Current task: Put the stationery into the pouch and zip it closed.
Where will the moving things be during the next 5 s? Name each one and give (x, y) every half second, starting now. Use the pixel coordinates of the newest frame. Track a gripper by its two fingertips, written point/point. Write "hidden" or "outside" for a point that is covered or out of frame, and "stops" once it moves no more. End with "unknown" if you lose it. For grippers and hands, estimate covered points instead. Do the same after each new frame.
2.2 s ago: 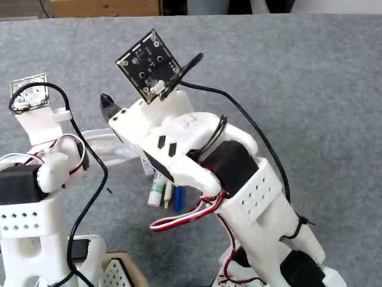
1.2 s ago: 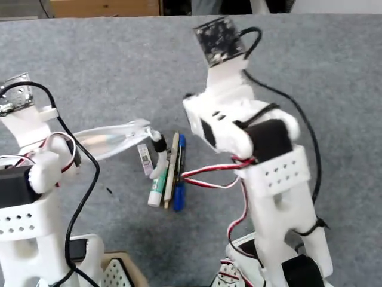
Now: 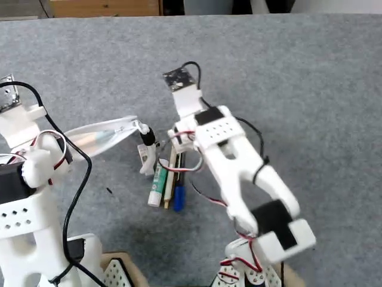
blue and black pen: (180, 173) (180, 173) (180, 173) (179, 173) (177, 172) (175, 172) (178, 171) (181, 171) (182, 170) (182, 170) (180, 163)
right gripper: (176, 143)/(192, 139) (167, 140)/(183, 136) (162, 143)/(178, 139) (161, 145)/(176, 141) (163, 144)/(177, 141) (165, 143)/(179, 140) (170, 142)/(182, 139) (174, 141)/(185, 139) (176, 139)/(186, 138) (174, 139)/(184, 137) (174, 131)/(183, 130)

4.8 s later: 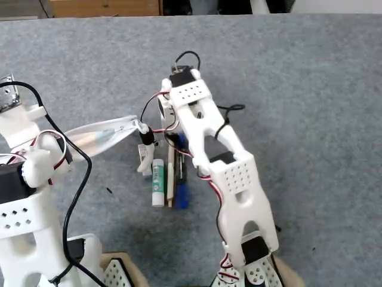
translucent zipper pouch: (98, 137) (98, 137) (98, 137) (98, 137) (100, 137) (101, 138) (101, 138) (103, 144) (103, 144) (104, 143) (103, 141)
blue and black pen: (181, 170) (178, 153) (175, 135) (163, 118) (136, 101) (112, 88) (96, 91) (105, 108) (109, 117) (108, 127) (102, 134)
right gripper: (175, 139)/(184, 138) (173, 120)/(182, 118) (171, 100)/(180, 98) (160, 80)/(170, 78) (135, 60)/(148, 56) (111, 45)/(126, 40) (87, 49)/(101, 45) (99, 68)/(113, 64) (105, 85)/(120, 80) (107, 107)/(120, 100) (112, 119)/(128, 109)

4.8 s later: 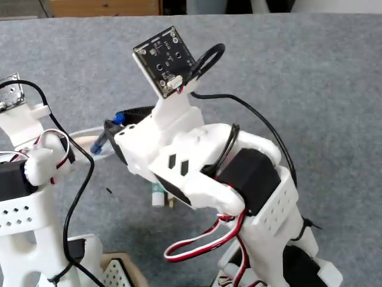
translucent zipper pouch: (104, 142) (103, 140) (101, 139) (97, 138) (93, 138) (86, 137) (78, 136) stops
blue and black pen: (107, 133) (95, 135) (85, 137) (84, 136) (83, 135) (78, 134) (73, 134) stops
beige pen: (171, 169) (171, 169) (171, 169) (171, 169) (171, 169) (171, 169) (171, 169) (171, 169) (170, 168) (169, 167) (171, 142)
left gripper: (69, 151)/(73, 152) (69, 151)/(73, 152) (68, 151)/(72, 152) (64, 150)/(68, 151) (60, 149)/(64, 151) (54, 149)/(58, 151) (48, 149)/(52, 151) stops
right gripper: (107, 121)/(119, 113) (119, 116)/(141, 104) (132, 115)/(160, 101) (144, 131)/(168, 119) (155, 148)/(175, 137) (154, 152)/(174, 143) (153, 156)/(173, 148) (157, 151)/(174, 146) (162, 145)/(173, 142) (164, 142)/(171, 140) (167, 114)/(175, 111)

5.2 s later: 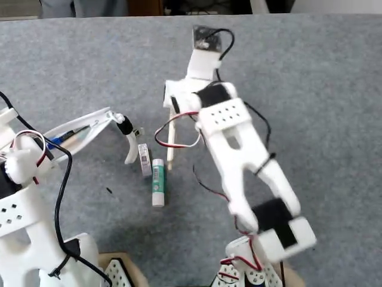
translucent zipper pouch: (75, 135) (75, 135) (76, 135) (78, 135) (80, 136) (83, 133) (84, 133) (84, 133) (83, 132) (83, 132) (76, 132)
blue and black pen: (70, 134) (70, 134) (71, 134) (74, 136) (76, 138) (79, 138) (79, 138) (79, 138) (78, 138) (78, 138) hidden
beige pen: (172, 127) (147, 113) (123, 99) (100, 88) (77, 77) (92, 77) (95, 81) (91, 98) (87, 117) (83, 136) hidden
right gripper: (168, 96)/(177, 93) (142, 77)/(152, 74) (116, 59)/(127, 57) (93, 48)/(104, 45) (69, 37)/(81, 32) (88, 39)/(99, 36) (93, 44)/(104, 42) (107, 54)/(120, 51) (123, 65)/(140, 62) (139, 77)/(159, 73) (144, 105)/(164, 101)

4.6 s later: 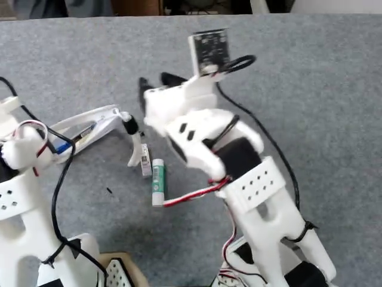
translucent zipper pouch: (83, 132) (74, 132) (66, 132) (59, 132) (59, 132) (59, 131) (58, 131) (58, 131) (58, 131) (62, 131) (80, 132)
green and white glue stick: (158, 183) (158, 183) (158, 183) (157, 183) (152, 184) (155, 188) (155, 187) (152, 185) (147, 140) (135, 95) (101, 90)
left gripper: (48, 143)/(52, 145) (39, 145)/(43, 146) (31, 146)/(34, 147) (24, 148)/(27, 148) (24, 148)/(27, 148) (23, 147)/(27, 147) (23, 146)/(27, 147) (23, 146)/(27, 147) (24, 147)/(27, 148) (27, 147)/(31, 148) (45, 145)/(49, 146)
right gripper: (142, 79)/(163, 75) (144, 112)/(164, 107) (146, 144)/(165, 140) (147, 170)/(164, 166) (144, 169)/(159, 166) (148, 170)/(161, 168) (149, 169)/(162, 168) (148, 166)/(160, 165) (145, 112)/(159, 112) (134, 58)/(151, 58) (93, 49)/(112, 46)

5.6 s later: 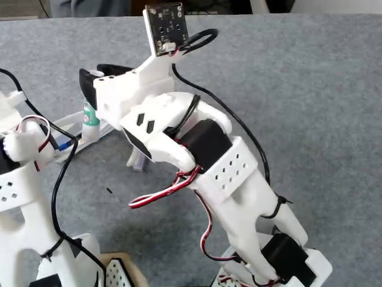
translucent zipper pouch: (85, 131) (85, 130) (85, 129) (114, 131) (139, 132) (133, 131) (127, 129) (125, 127) (123, 126) (114, 124) (114, 124)
blue and black pen: (79, 137) (80, 136) (80, 135) (108, 132) (133, 129) (124, 130) (116, 130) (114, 128) (112, 128) (106, 127) (105, 127)
beige pen: (82, 139) (82, 139) (82, 139) (107, 137) (130, 136) (123, 137) (117, 137) (115, 135) (113, 134) (106, 134) (106, 133)
green and white glue stick: (93, 106) (93, 99) (96, 92) (121, 88) (144, 89) (142, 98) (141, 104) (155, 109) (191, 128) (211, 150) (219, 169)
left gripper: (51, 139)/(55, 141) (51, 139)/(55, 140) (51, 138)/(56, 139) (77, 136)/(81, 138) (100, 134)/(104, 136) (92, 132)/(96, 135) (85, 131)/(89, 133) (83, 130)/(88, 133) (81, 130)/(86, 133) (75, 131)/(79, 133) (75, 130)/(79, 132)
right gripper: (81, 70)/(98, 66) (81, 61)/(97, 58) (85, 53)/(99, 50) (112, 46)/(127, 42) (135, 45)/(151, 42) (130, 56)/(144, 53) (125, 64)/(138, 61) (143, 70)/(157, 68) (189, 92)/(202, 95) (213, 125)/(225, 129) (221, 150)/(233, 155)

